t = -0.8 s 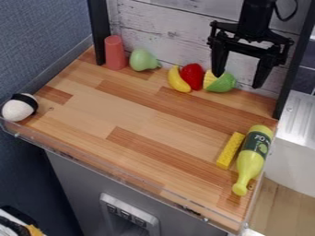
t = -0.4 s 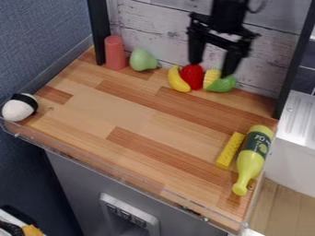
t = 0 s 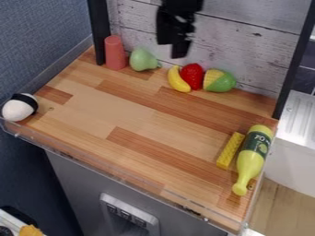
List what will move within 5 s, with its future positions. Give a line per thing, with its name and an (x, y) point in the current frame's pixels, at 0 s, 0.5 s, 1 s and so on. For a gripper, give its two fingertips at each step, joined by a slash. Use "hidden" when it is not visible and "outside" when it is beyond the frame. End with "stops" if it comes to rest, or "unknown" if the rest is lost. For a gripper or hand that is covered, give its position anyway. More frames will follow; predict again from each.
black robot gripper: (163, 43)/(177, 57) (124, 41)/(139, 52) (85, 38)/(100, 47) (88, 47)/(101, 57) (91, 59)/(101, 71) (92, 64)/(102, 75) (92, 64)/(103, 75) (92, 64)/(103, 75) (92, 68)/(104, 79) (92, 74)/(105, 84) (93, 77)/(105, 87)

